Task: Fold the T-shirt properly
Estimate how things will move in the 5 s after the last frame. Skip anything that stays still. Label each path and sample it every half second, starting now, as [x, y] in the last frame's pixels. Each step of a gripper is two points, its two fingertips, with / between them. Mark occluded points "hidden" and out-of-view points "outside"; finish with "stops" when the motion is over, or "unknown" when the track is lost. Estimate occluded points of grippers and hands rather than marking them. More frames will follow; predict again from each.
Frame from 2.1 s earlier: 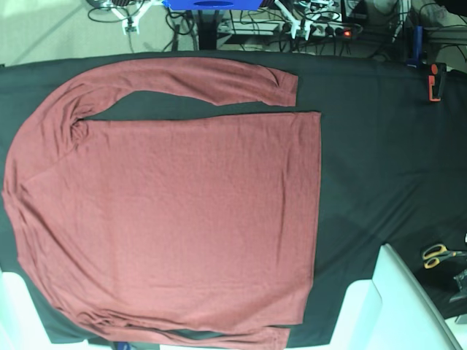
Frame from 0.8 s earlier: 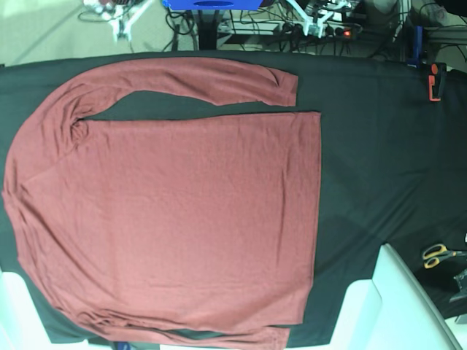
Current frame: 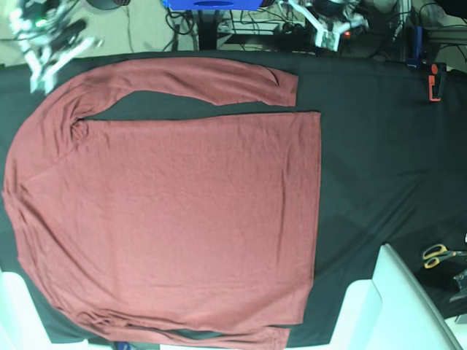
red long-sleeved T-shirt: [164, 205] [164, 205] [164, 205] [164, 205] [164, 205] [164, 205] [164, 205] [164, 205] [164, 208] [162, 213] [163, 215]
robot's left gripper: [316, 44]/[316, 44] [338, 95]/[338, 95] [371, 100]/[357, 103] [369, 99]/[357, 102] [345, 88]/[332, 89] [323, 74]/[309, 75] [302, 83]/[289, 84] [300, 80]/[287, 82] [286, 103]/[285, 103] [268, 174]/[267, 174] [241, 229]/[240, 229]
robot's right gripper: [66, 65]/[66, 65] [26, 100]/[7, 95] [28, 123]/[12, 108] [30, 130]/[17, 113] [35, 116]/[21, 100] [37, 121]/[19, 108] [36, 122]/[19, 109] [35, 121]/[18, 108] [36, 121]/[18, 108] [36, 121]/[19, 108] [38, 114]/[21, 101]

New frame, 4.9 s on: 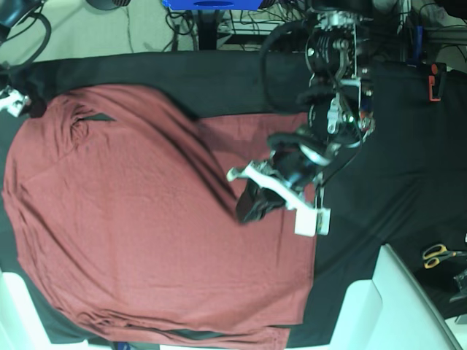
red long-sleeved T-shirt: [163, 214] [163, 217] [164, 219] [164, 219] [165, 220] [167, 222] [170, 224] stops
robot's left gripper: [246, 218]/[245, 218] [231, 260]/[229, 260] [229, 259]/[228, 259] [231, 250]/[229, 251] [233, 249]/[232, 249] [272, 233]/[271, 234] [275, 225]/[274, 225] [293, 233]/[291, 233] [282, 242]/[281, 243] [301, 241]/[288, 247] [332, 204]/[318, 208]
robot's right gripper: [38, 117]/[20, 104] [47, 109]/[30, 96] [49, 131]/[35, 116] [47, 120]/[46, 118] [30, 145]/[29, 145] [42, 172]/[41, 172] [42, 196]/[42, 195] [48, 200]/[47, 199] [42, 204]/[41, 203] [41, 218]/[27, 201] [12, 172]/[6, 151]

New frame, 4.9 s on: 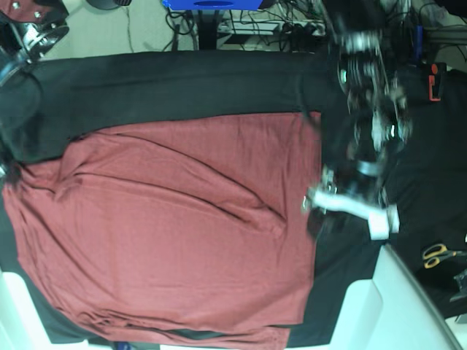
red long-sleeved T-shirt: [171, 226] [171, 226] [171, 226] [171, 226] [169, 225] [169, 225] [169, 225] [169, 225] [169, 225] [167, 223] [165, 218]
robot's left gripper: [331, 231]/[317, 237] [324, 118]/[309, 121] [291, 99]/[276, 101] [288, 89]/[274, 91] [308, 91]/[300, 98] [306, 105]/[297, 113] [325, 103]/[317, 113] [317, 115]/[311, 125] [310, 127]/[306, 134] [306, 134]/[306, 135] [316, 124]/[315, 125]
robot's right gripper: [12, 184]/[4, 164] [18, 174]/[15, 153] [31, 198]/[28, 177] [28, 173]/[28, 173] [24, 163]/[24, 162] [24, 164]/[24, 163] [24, 164]/[23, 163] [24, 164]/[23, 164] [23, 164]/[23, 164] [16, 171]/[16, 170] [21, 157]/[20, 156]

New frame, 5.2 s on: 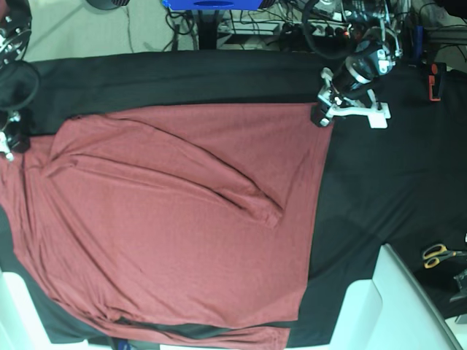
red long-sleeved T-shirt: [163, 214] [163, 201] [164, 195] [162, 185] [162, 182] [161, 188] [161, 190] [162, 195] [164, 201] [165, 208] [165, 210]
robot's left gripper: [322, 122]/[321, 123] [329, 108]/[329, 108] [335, 103]/[334, 104] [334, 86]/[333, 86] [334, 89]/[334, 89] [335, 98]/[335, 99] [336, 108]/[336, 108] [338, 113]/[338, 114] [340, 117]/[340, 118] [338, 135]/[338, 135] [338, 139]/[338, 140]
robot's right gripper: [21, 152]/[21, 151] [22, 138]/[21, 137] [24, 123]/[24, 123] [19, 109]/[18, 108] [16, 115]/[15, 115] [22, 122]/[21, 122] [11, 131]/[11, 130] [9, 135]/[9, 134] [14, 154]/[14, 153] [27, 167]/[26, 166] [25, 176]/[25, 175]

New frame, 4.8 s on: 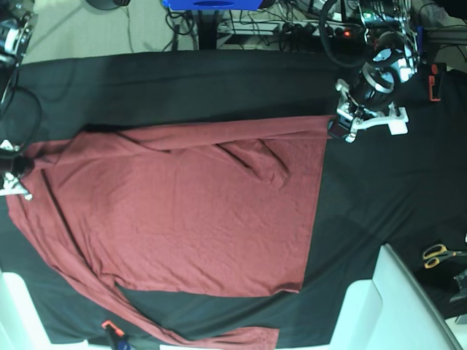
robot's left gripper: [338, 136]/[338, 137] [338, 141]/[338, 142] [335, 143]/[335, 143] [339, 151]/[339, 151] [336, 146]/[335, 152] [342, 160]/[339, 171] [372, 152]/[372, 152] [392, 114]/[392, 114] [395, 115]/[395, 115] [395, 115]/[395, 115] [393, 110]/[393, 110]
robot's right gripper: [26, 175]/[26, 174] [32, 180]/[31, 179] [31, 178]/[31, 177] [30, 181]/[29, 180] [33, 186]/[25, 177] [34, 208]/[23, 196] [57, 153]/[56, 152] [93, 144]/[92, 144] [96, 142]/[96, 141] [97, 149]/[97, 149] [100, 160]/[99, 160]

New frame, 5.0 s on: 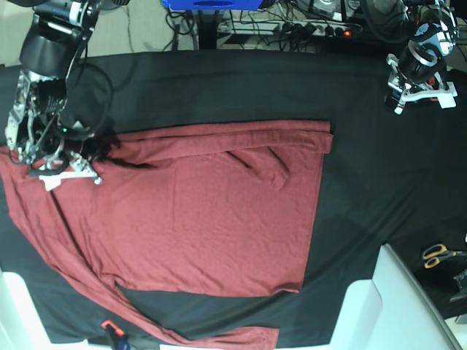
robot's left gripper: [393, 110]/[393, 110] [393, 110]/[393, 110] [393, 109]/[393, 110] [394, 111]/[394, 111] [395, 110]/[395, 110] [401, 104]/[401, 104] [380, 111]/[368, 123] [361, 92]/[340, 115] [344, 95]/[325, 119] [344, 95]/[325, 120] [350, 98]/[336, 123]
robot's right gripper: [100, 160]/[99, 160] [91, 197]/[90, 197] [65, 175]/[65, 174] [112, 153]/[112, 152] [125, 168]/[124, 168] [115, 214]/[114, 214] [5, 178]/outside outside/[2, 130] [3, 180]/[11, 151] [2, 173]/[7, 153] [11, 185]/[15, 165]

